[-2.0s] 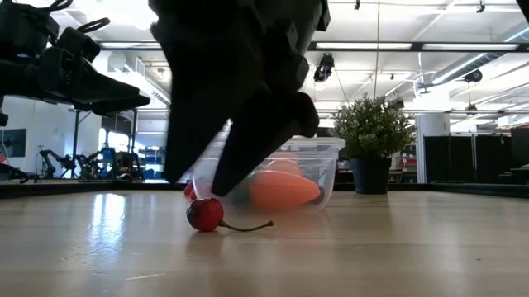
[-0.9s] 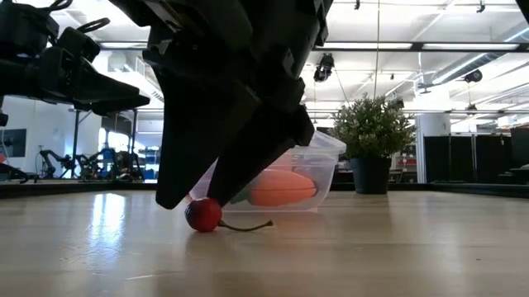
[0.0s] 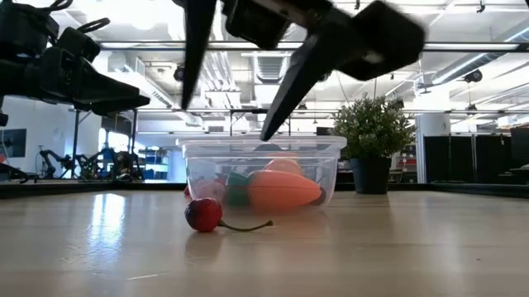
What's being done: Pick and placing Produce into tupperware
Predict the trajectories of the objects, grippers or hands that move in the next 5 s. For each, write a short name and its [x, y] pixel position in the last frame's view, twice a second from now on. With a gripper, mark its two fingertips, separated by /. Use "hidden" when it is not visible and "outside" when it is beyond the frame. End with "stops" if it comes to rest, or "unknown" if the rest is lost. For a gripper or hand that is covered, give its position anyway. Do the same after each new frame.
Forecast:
robot's left gripper: [146, 104]/[136, 98] [146, 104]/[137, 98] [146, 105]/[136, 98] [146, 105]/[136, 98] [146, 105]/[137, 98] [147, 102]/[147, 82] [150, 79]/[147, 54] [174, 54]/[169, 33] [187, 90]/[188, 74] [179, 73]/[167, 50] [173, 46]/[147, 4]
robot's right gripper: [195, 110]/[264, 137] [181, 136]/[242, 162] [161, 135]/[209, 159] [189, 151]/[237, 167] outside outside outside outside/[334, 6] [372, 14]/[368, 31] [408, 19]/[399, 37] [417, 32]/[408, 48]

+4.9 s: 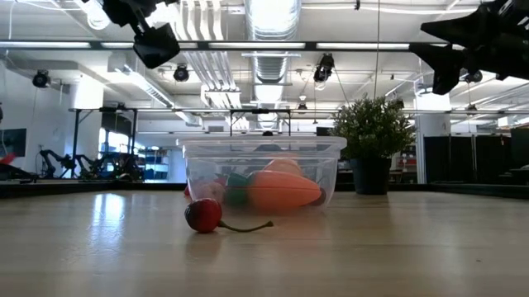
robot's left gripper: [175, 47]/[154, 8] [158, 38]/outside [87, 36]/outside outside outside outside outside outside [193, 74]/[159, 38] [219, 127]/[191, 103] [222, 165]/[209, 161]
robot's right gripper: [418, 31]/[408, 48] [408, 57]/[402, 75] [407, 61]/[401, 79] stops

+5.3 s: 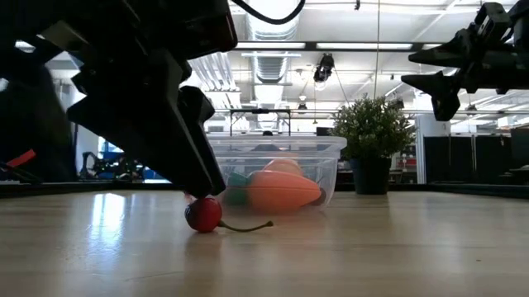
red cherry with stem: [203, 214] [203, 214] [203, 214] [203, 214] [241, 221] [242, 224] [243, 226] [247, 226] [252, 226] [256, 225] [260, 226]
robot's left gripper: [220, 173]/[210, 171] [224, 177]/[215, 175] [244, 146]/[237, 138] [206, 150]/[184, 146] [215, 187]/[196, 194] [236, 149]/[214, 134] [284, 180]/[278, 180] [263, 178]/[253, 181] [274, 179]/[261, 184] [268, 185]/[257, 191] [265, 203]/[257, 208]

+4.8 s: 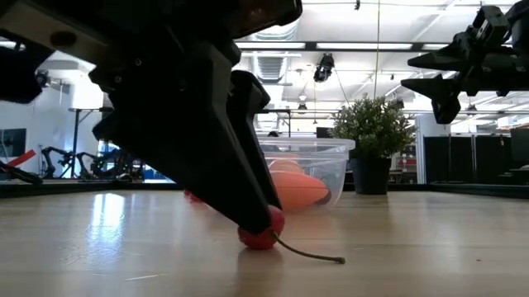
red cherry with stem: [261, 226] [258, 226] [310, 95] [263, 145] hidden hidden hidden hidden hidden hidden hidden
robot's left gripper: [267, 194]/[260, 199] [262, 206]/[254, 211] [313, 97]/[314, 95] [251, 138]/[255, 137] [195, 95]/[198, 75] outside outside outside outside outside [175, 94]/[180, 86]

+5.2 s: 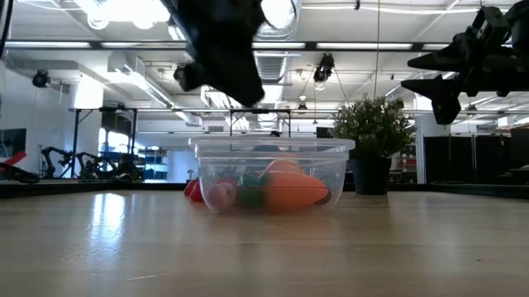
red strawberry: [201, 190] [201, 190] [201, 190] [201, 190] [202, 190] [207, 182] [220, 145] [242, 83] [241, 172] [223, 177] [223, 177]
robot's left gripper: [250, 100]/[257, 93] [236, 115]/[246, 102] [199, 135]/[197, 135] [199, 158]/[195, 158] [211, 177]/[210, 179] [208, 186]/[207, 188] [203, 129]/[204, 129] [247, 88]/[248, 81] [241, 119]/[251, 105] [196, 105]/[198, 97] [188, 118]/[198, 107]

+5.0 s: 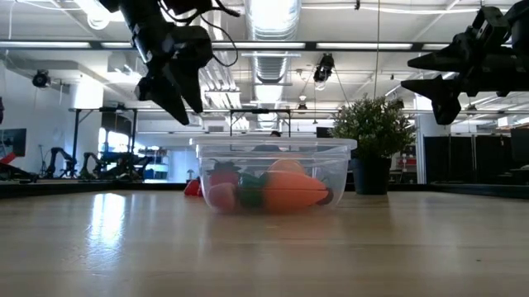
red strawberry: hidden hidden hidden hidden hidden hidden [261, 67] [253, 116] hidden hidden hidden
robot's left gripper: [188, 118]/[198, 107] [204, 123]/[194, 127] [210, 159]/[197, 163] [230, 168]/[217, 172] [226, 182]/[213, 186] [222, 182]/[216, 185] [258, 76]/[254, 69] [247, 117]/[246, 115] [220, 109]/[221, 110] [182, 154]/[201, 147] [191, 174]/[208, 172]

